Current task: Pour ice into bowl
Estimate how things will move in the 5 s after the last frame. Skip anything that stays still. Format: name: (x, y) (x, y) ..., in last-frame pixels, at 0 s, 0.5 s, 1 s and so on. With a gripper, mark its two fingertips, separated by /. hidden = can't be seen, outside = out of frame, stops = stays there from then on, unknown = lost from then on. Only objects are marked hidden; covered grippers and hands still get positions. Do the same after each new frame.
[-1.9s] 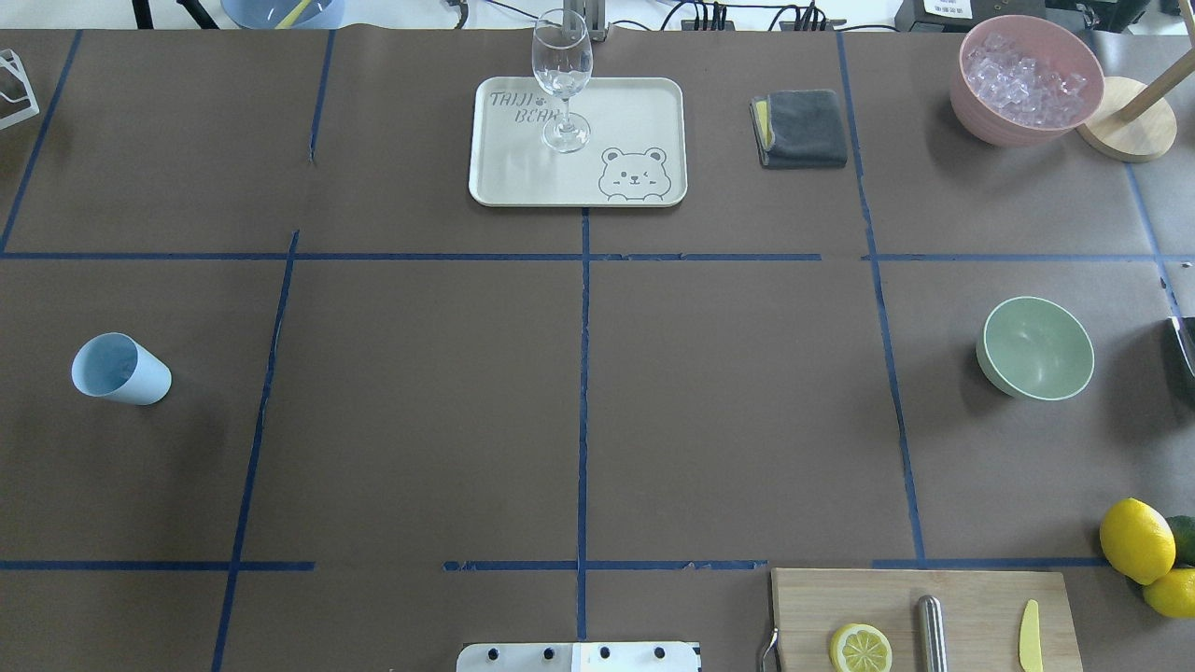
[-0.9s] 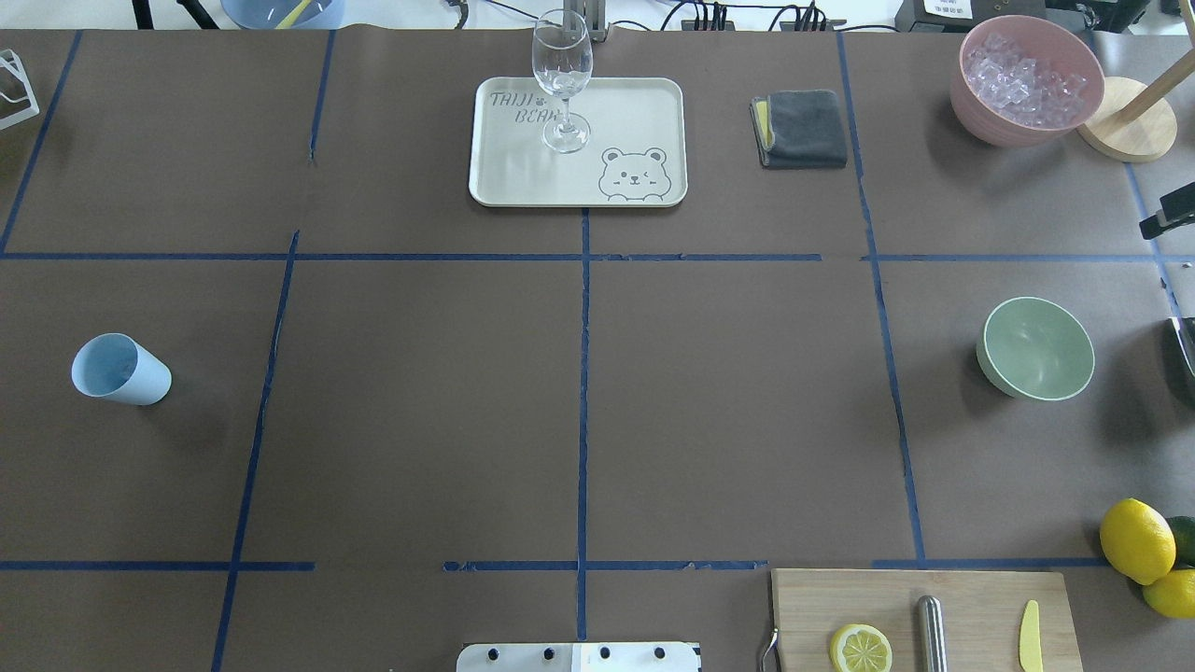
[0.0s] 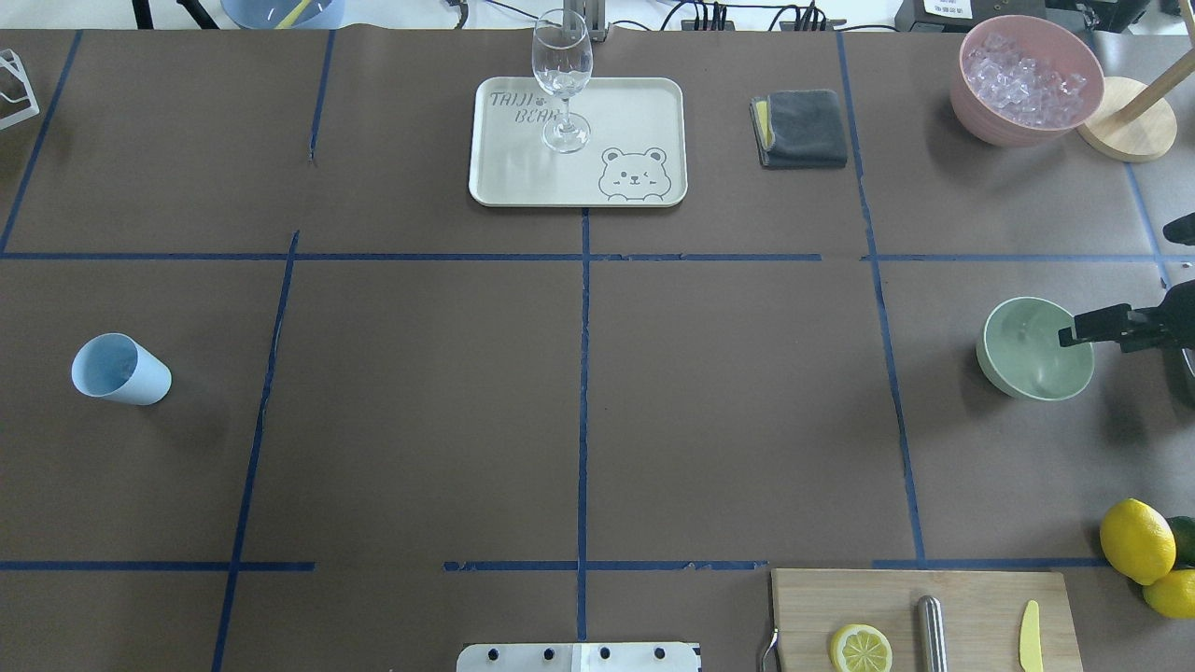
green bowl: (1034, 349) (1034, 349) (1033, 366) (1019, 360) (963, 342) (649, 341) (519, 354) (448, 361) (431, 362) (415, 363) (407, 364)
robot's left gripper: outside outside outside outside/(30, 302) outside/(32, 338) (17, 381)/(94, 378) (42, 394)/(118, 390) (72, 389)/(145, 384) (78, 376)/(150, 371) (91, 375)/(162, 370) (92, 370)/(163, 365)
robot's right gripper: (1062, 337)/(1119, 343) (1037, 360)/(1084, 363) (1060, 371)/(1064, 371) (1046, 367)/(1049, 368) (907, 352)/(910, 353) (698, 363)/(701, 364) (551, 381)/(555, 382) (474, 387)/(478, 388) (458, 391)/(461, 392) (462, 382)/(466, 383) (455, 378)/(458, 379)

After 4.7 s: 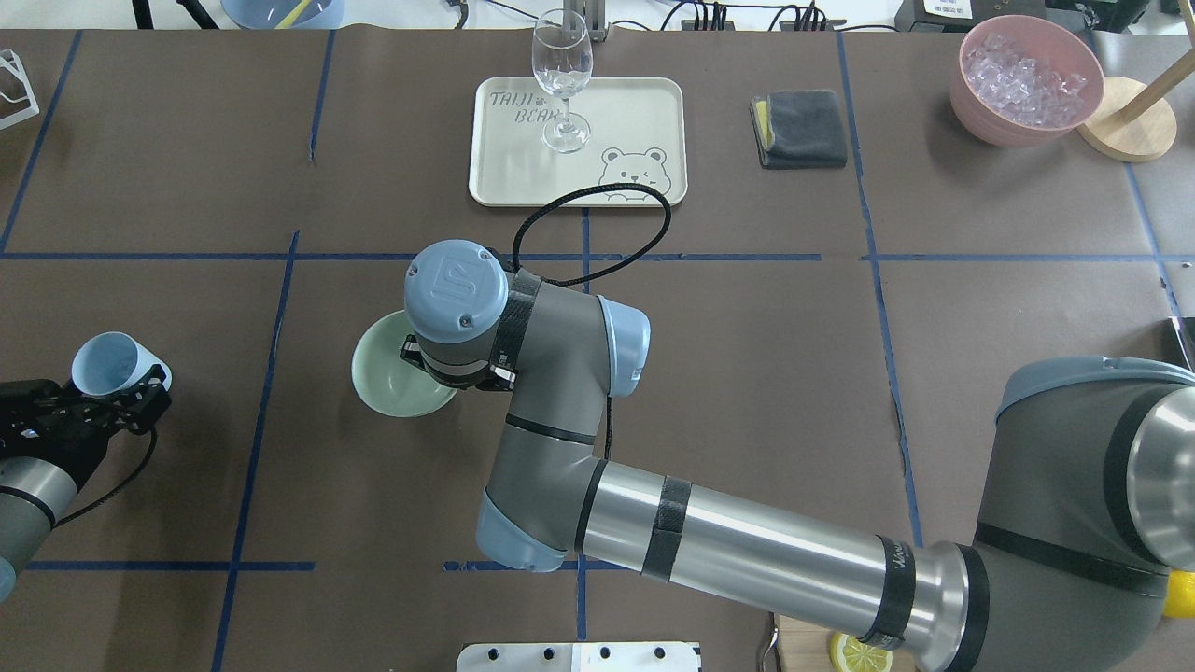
light blue cup: (121, 370) (118, 367) (114, 365) (111, 361) (122, 343) (145, 325) (198, 305) (260, 291) (274, 281) (272, 284) (275, 293)
small pile of ice cubes: hidden hidden hidden hidden hidden hidden (204, 316) (261, 302) (274, 286) (274, 287) (279, 297)
robot's left gripper: (90, 373)/(162, 368) (94, 369)/(165, 364) (97, 368)/(165, 363) (106, 365)/(158, 361) (117, 346)/(171, 344) (132, 325)/(190, 327) (183, 309)/(245, 312) (259, 292)/(321, 304) (243, 259)/(305, 282) (237, 254)/(289, 283) (249, 261)/(284, 294)
robot's right gripper: (459, 380)/(463, 381) (452, 377)/(457, 378) (419, 360)/(479, 378) (395, 338)/(468, 361) (454, 297)/(531, 326) (556, 314)/(632, 340) (594, 328)/(667, 352) stops

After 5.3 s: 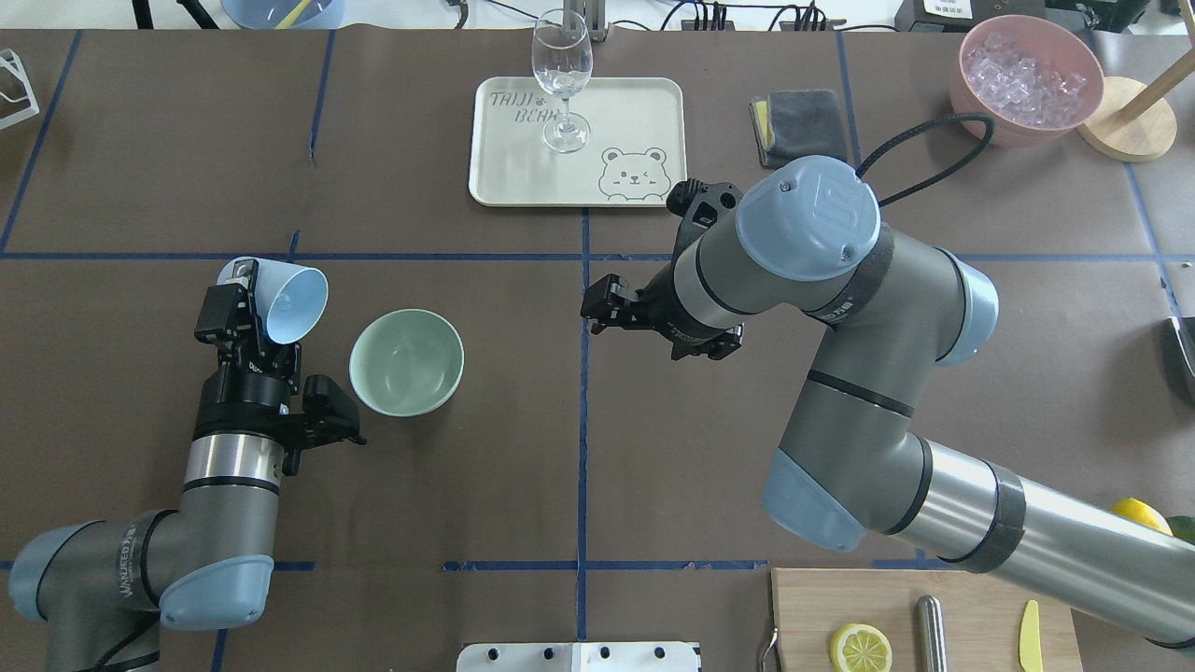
light blue cup: (276, 299) (273, 294) (275, 292) (275, 288) (269, 282) (265, 278) (266, 276) (275, 280) (321, 295) (305, 316) (263, 330)
small pile of ice cubes: (282, 304) hidden hidden hidden hidden (410, 370) stops
clear ice cube: hidden hidden hidden hidden hidden (447, 418) (469, 457) stops
robot's left gripper: (254, 260)/(277, 292) (260, 256)/(275, 288) (262, 254)/(273, 286) (264, 250)/(269, 280) (263, 244)/(258, 272) (263, 243)/(257, 271) (261, 240)/(258, 269) (267, 241)/(274, 274) (307, 252)/(317, 294) (307, 274)/(331, 322) (231, 301)/(278, 344)

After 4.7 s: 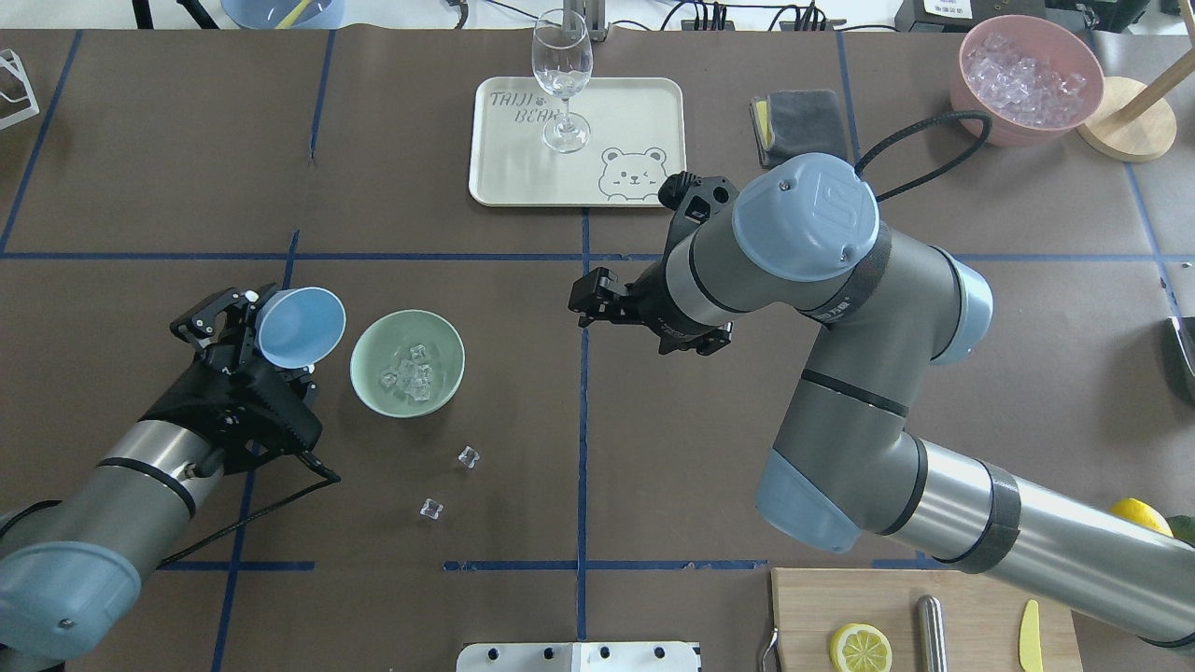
light blue cup: (297, 327) (199, 334) (96, 336) (44, 329) (41, 321) (69, 326) (82, 340) (94, 348) (105, 349) stops
robot's left gripper: (277, 288)/(314, 336) (173, 312)/(227, 350) (76, 319)/(138, 347) (35, 321)/(97, 332) (18, 311)/(78, 312) (62, 321)/(119, 321) (74, 335)/(130, 338) (86, 346)/(141, 351) (103, 346)/(156, 351) stops
robot's right gripper: (585, 320)/(658, 345) (585, 318)/(658, 343) (569, 319)/(643, 343) (556, 332)/(630, 355) (555, 335)/(630, 358) (534, 338)/(608, 360) (472, 340)/(545, 360) (434, 347)/(505, 365) (430, 369)/(495, 383) (446, 382)/(466, 386) (442, 373)/(446, 374)

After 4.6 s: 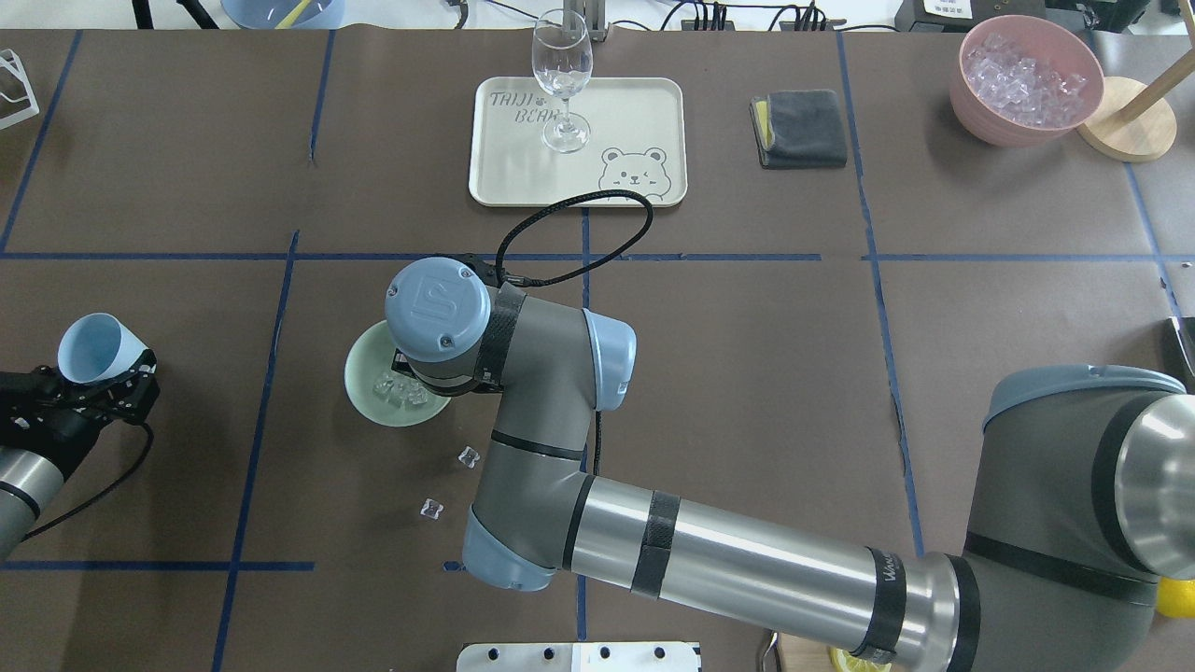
green bowl: (401, 371) (386, 351) (373, 324) (365, 297) (431, 295) (580, 312) (731, 328) (888, 343) (1044, 358) (1048, 366) (1049, 370)
small pile of ice cubes: (403, 386) (389, 369) (377, 343) (370, 316) (432, 315) (573, 331) (718, 347) (871, 361) (1024, 375) (1029, 381) (1031, 385)
robot's left gripper: (100, 347)/(153, 352) (99, 348)/(152, 353) (85, 350)/(158, 357) (77, 346)/(150, 353) (66, 324)/(141, 331) (13, 250)/(95, 269) outside/(61, 191) outside/(6, 138) outside outside outside
robot's right gripper: (450, 383)/(461, 385) (440, 368)/(444, 369) (432, 338)/(435, 338) (425, 311)/(428, 312) (436, 301)/(439, 302) (592, 314)/(596, 314) (801, 323)/(804, 323) (995, 312)/(998, 312) (1081, 354)/(1084, 354) (1078, 365)/(1101, 364) (1112, 323)/(1174, 317)

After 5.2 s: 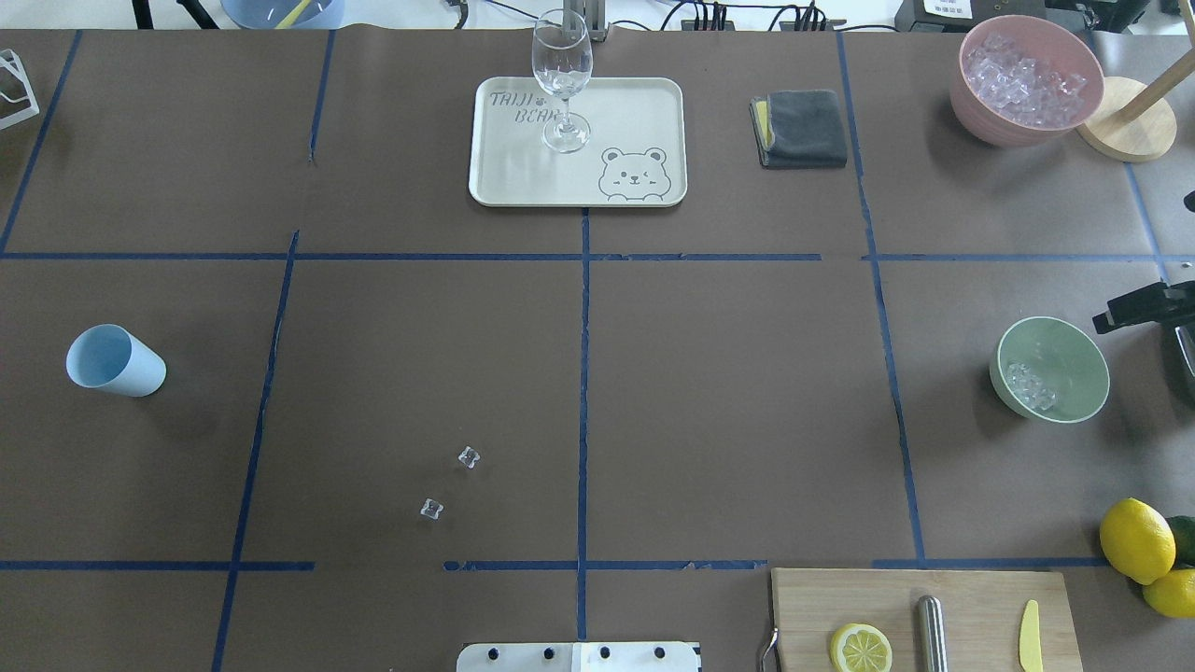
robot's right gripper: (1170, 309)/outside outside outside outside outside outside outside outside outside stops

